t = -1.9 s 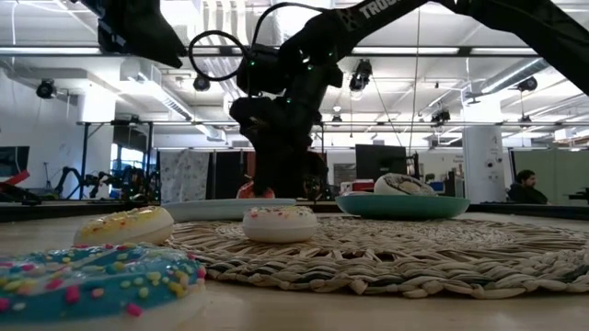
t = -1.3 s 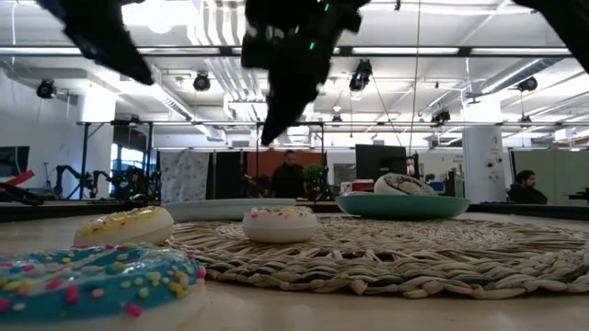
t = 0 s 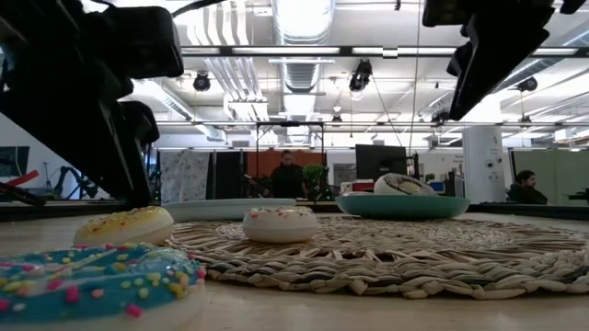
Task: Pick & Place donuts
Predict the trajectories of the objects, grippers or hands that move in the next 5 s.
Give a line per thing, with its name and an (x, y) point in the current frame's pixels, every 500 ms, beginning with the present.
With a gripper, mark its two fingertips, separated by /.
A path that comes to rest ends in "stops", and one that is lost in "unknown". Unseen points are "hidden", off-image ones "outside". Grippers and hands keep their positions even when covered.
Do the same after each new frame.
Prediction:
yellow frosted donut: (124, 228) (120, 231) (122, 229) (123, 228) (173, 184) (193, 188) hidden hidden hidden hidden hidden
white sprinkled donut: (280, 224) (280, 224) (280, 224) (280, 224) (280, 224) (280, 224) (280, 224) (280, 224) (280, 224) (275, 230) (258, 208)
robot's left gripper: (141, 203)/(125, 198) (148, 228)/(133, 222) (134, 225)/(111, 217) (154, 234)/(145, 230) (182, 134)/(181, 134) (197, 198)/(197, 198) (204, 159)/(207, 156) (159, 109)/(151, 99) (125, 104)/(114, 91) (122, 106)/(108, 96) (113, 107)/(97, 97)
robot's right gripper: (459, 110)/(452, 119) (455, 115)/(449, 122) (452, 116)/(447, 122) (452, 118)/(448, 123) (451, 121)/(448, 126) (445, 119)/(445, 124) (445, 115)/(443, 121) (418, 144)/(391, 147) (288, 169)/(270, 168) (280, 226)/(272, 220) (265, 179)/(265, 179)

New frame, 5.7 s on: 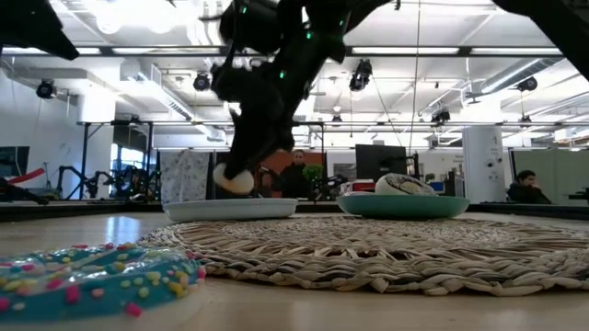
white sprinkled donut: (234, 178) (230, 200) hidden hidden hidden hidden hidden hidden hidden hidden hidden
blue sprinkled donut: (94, 291) (94, 291) (94, 291) (95, 291) (95, 292) (101, 280) (165, 213) (246, 178) (260, 194) (258, 189) hidden
robot's left gripper: (72, 47)/(58, 25) (75, 49)/(63, 29) (75, 55)/(61, 38) (77, 62)/(58, 47) (71, 67)/(51, 52) (71, 68)/(51, 54) (69, 69)/(49, 55) (77, 66)/(61, 50) (82, 65)/(68, 51) (89, 64)/(76, 50) (98, 64)/(88, 51)
robot's right gripper: (229, 175)/(230, 176) (233, 191)/(239, 189) (245, 130)/(245, 136) (174, 87)/(192, 144) (124, 220)/(159, 227) (82, 303)/(117, 288) (202, 131)/(202, 131) (250, 179)/(250, 179) (261, 197)/(271, 196) (258, 196)/(271, 194) (281, 111)/(291, 115)

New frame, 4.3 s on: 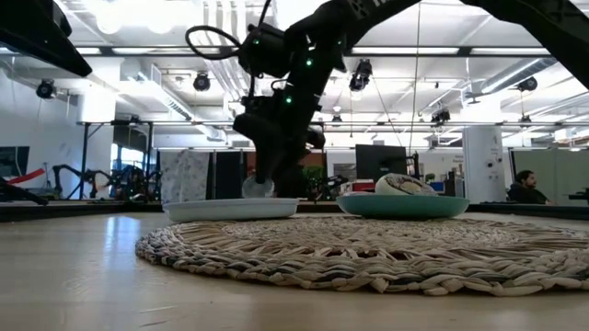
robot's left gripper: (85, 65)/(72, 51) (88, 64)/(77, 50) (184, 47)/(178, 33) (246, 57)/(250, 44) (252, 52)/(253, 37) (213, 49)/(209, 34) (177, 69)/(171, 54) (178, 92)/(174, 79) (156, 60)/(149, 45) (153, 89)/(148, 84) (154, 91)/(150, 86)
robot's right gripper: (260, 180)/(273, 179) (257, 154)/(269, 154) (357, 86)/(368, 98) (424, 42)/(432, 58) (455, 19)/(453, 41) (452, 29)/(448, 53) (469, 21)/(456, 45) (468, 37)/(456, 60) stops

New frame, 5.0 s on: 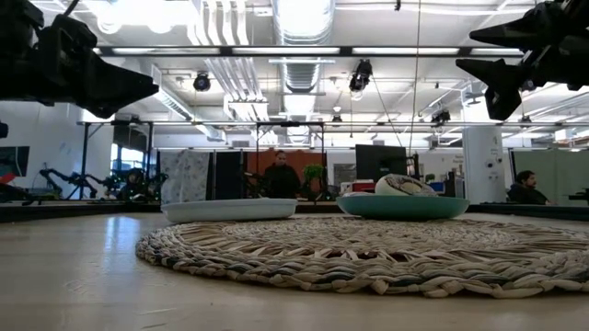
robot's right gripper: (467, 40)/(456, 62) (467, 40)/(456, 62) (468, 42)/(456, 63) (512, 12)/(485, 32) (518, 43)/(489, 58) (515, 47)/(487, 62) stops

